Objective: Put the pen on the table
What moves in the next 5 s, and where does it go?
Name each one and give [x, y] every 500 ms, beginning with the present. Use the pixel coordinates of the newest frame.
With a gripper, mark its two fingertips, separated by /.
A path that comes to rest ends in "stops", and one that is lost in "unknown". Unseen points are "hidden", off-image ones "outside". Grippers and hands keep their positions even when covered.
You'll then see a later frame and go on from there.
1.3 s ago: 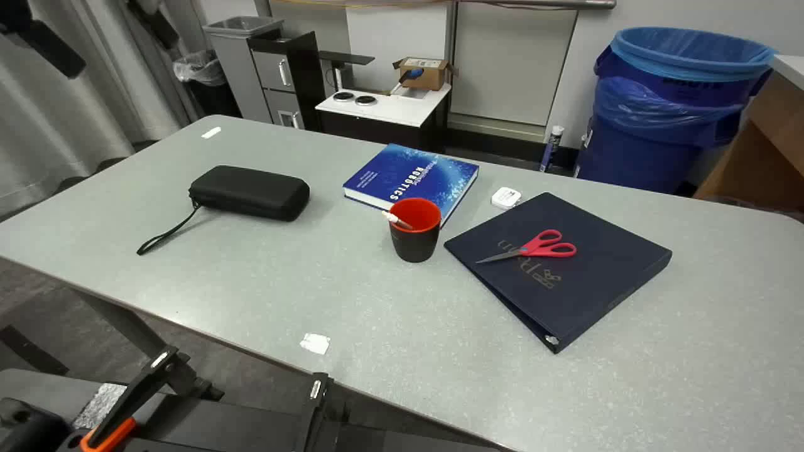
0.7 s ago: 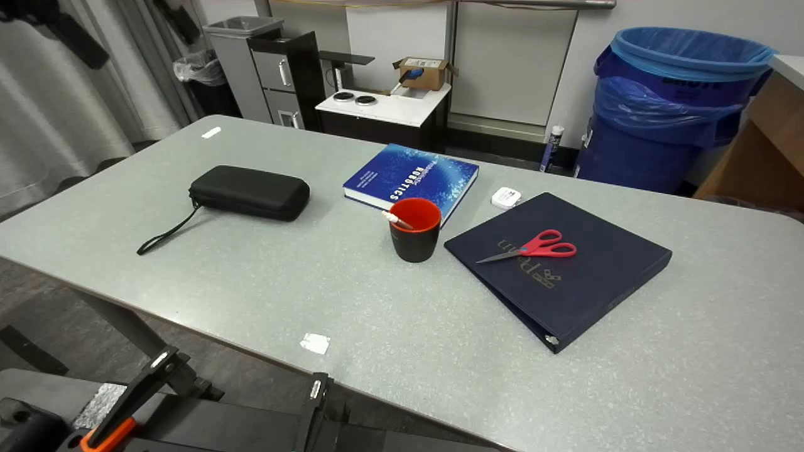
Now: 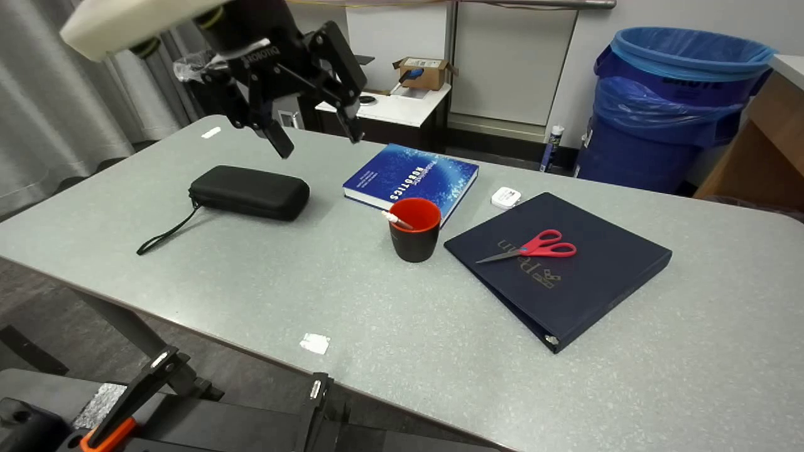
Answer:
white pen: [404, 225] [404, 225] [404, 225] [404, 225] [404, 225] [406, 225] [397, 222] [372, 213] [347, 203] [344, 204] [349, 234]
gripper: [355, 135]/[291, 150] [360, 144]/[298, 156] [395, 170]/[342, 177] [413, 199]/[369, 199] [411, 209]/[372, 209] [404, 215]/[383, 215] [396, 216]/[392, 216] [391, 186]/[387, 186] [333, 174]/[328, 175] [329, 191]/[325, 192] [340, 207]/[334, 208]

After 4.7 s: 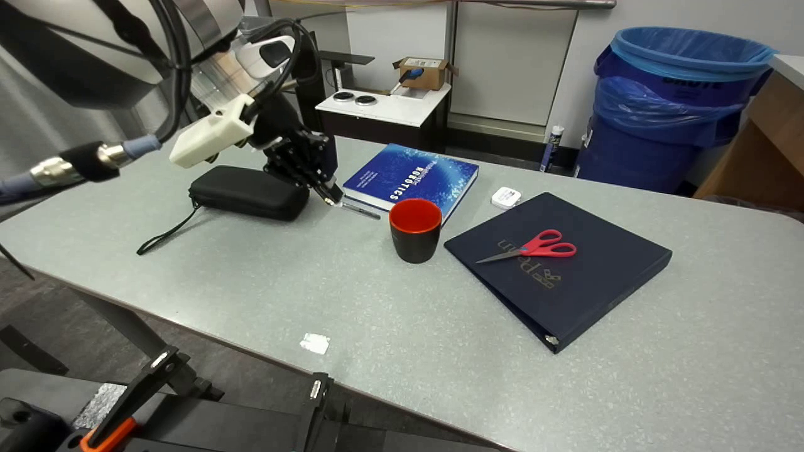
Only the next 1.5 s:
white pen: [350, 207] [348, 256] [353, 264] [353, 264]
gripper: [336, 197]/[332, 198] [344, 207]/[331, 211] [355, 198]/[320, 209] [358, 195]/[319, 207]

